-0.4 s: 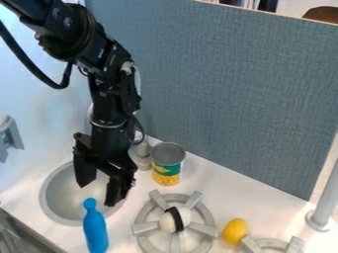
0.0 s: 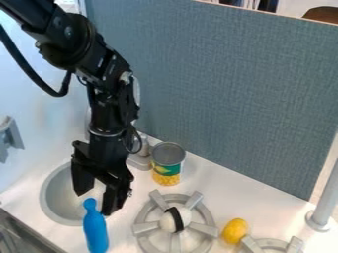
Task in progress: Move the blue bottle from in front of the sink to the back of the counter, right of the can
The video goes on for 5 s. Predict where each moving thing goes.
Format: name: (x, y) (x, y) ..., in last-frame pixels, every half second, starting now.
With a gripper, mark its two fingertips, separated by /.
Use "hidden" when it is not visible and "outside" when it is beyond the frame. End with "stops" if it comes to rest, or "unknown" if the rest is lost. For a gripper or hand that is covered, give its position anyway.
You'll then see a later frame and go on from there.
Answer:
blue bottle: (95, 228) (95, 228) (95, 228) (95, 228) (95, 228) (118, 208) (165, 170) (210, 172) (229, 182) (230, 188) (233, 191)
black robot gripper: (82, 193)/(106, 213) (78, 197)/(103, 217) (75, 201)/(100, 221) (71, 204)/(96, 224) (76, 209)/(92, 221) (103, 188)/(114, 195) (148, 148)/(160, 154) (196, 154)/(207, 161) (218, 163)/(227, 171) (222, 169)/(231, 177) (225, 172)/(238, 183)

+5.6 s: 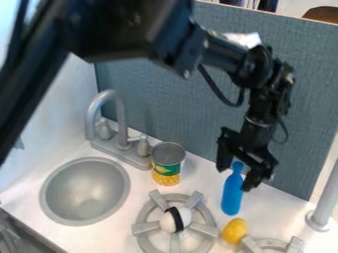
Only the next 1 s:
black robot gripper: (222, 170)/(246, 190) (180, 163)/(205, 183) (140, 174)/(164, 195)

